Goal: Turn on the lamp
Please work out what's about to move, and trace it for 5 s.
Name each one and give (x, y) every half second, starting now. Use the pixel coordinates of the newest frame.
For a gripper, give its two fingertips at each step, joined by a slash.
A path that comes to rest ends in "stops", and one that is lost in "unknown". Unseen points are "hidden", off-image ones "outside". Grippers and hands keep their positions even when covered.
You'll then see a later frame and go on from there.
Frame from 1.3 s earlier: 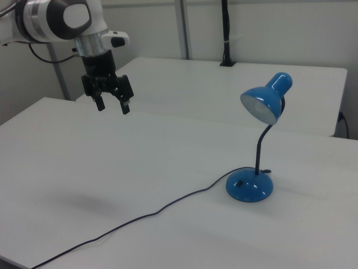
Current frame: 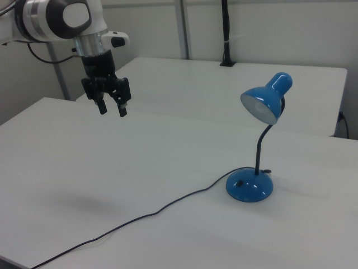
gripper: (123, 115)/(106, 113) (115, 117)/(115, 117) (115, 117)/(115, 117) (122, 119)/(121, 119) (131, 128)/(130, 128) (155, 142)/(154, 142) (182, 158)/(182, 158) (217, 172)/(217, 172) (229, 174)/(228, 173) (237, 177)/(236, 177) (241, 178)/(240, 178)

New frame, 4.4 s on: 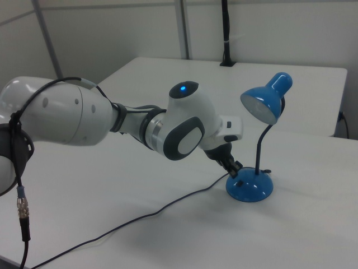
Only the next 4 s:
gripper: (235, 176)/(235, 176) (238, 180)/(238, 179) (241, 180)/(241, 180) (241, 180)/(241, 180) (245, 179)/(245, 179) (228, 168)/(228, 167) (162, 137)/(162, 137) (119, 124)/(117, 124) (126, 123)/(111, 121)

